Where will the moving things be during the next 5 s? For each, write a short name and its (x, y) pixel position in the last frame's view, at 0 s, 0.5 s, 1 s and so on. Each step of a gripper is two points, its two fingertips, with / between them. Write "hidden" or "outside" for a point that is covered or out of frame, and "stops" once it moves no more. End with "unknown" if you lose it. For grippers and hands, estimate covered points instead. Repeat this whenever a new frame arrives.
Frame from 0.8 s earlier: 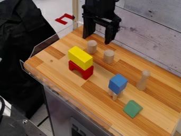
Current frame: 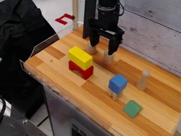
short wooden cylinder: (109, 56) (109, 56) (109, 56) (109, 56) (109, 57) (106, 51) (104, 45) (107, 54) (113, 65) (117, 66) (118, 70)
black robot gripper: (94, 46)/(110, 54) (95, 48)/(111, 56) (96, 51)/(113, 59) (99, 54)/(113, 61) (101, 58)/(112, 63) (97, 53)/(109, 58) (94, 47)/(107, 53) (96, 55)/(110, 62) (102, 65)/(115, 73) (106, 67)/(119, 75) (108, 71)/(120, 79)

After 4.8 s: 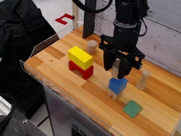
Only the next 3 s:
short wooden cylinder: (118, 70) (118, 71) (118, 73) stops
black robot gripper: (108, 70)/(120, 78) (108, 72)/(120, 80) (108, 73)/(120, 82) (108, 70)/(124, 81) (111, 55)/(130, 68) (100, 37)/(119, 46) (90, 42)/(108, 50)

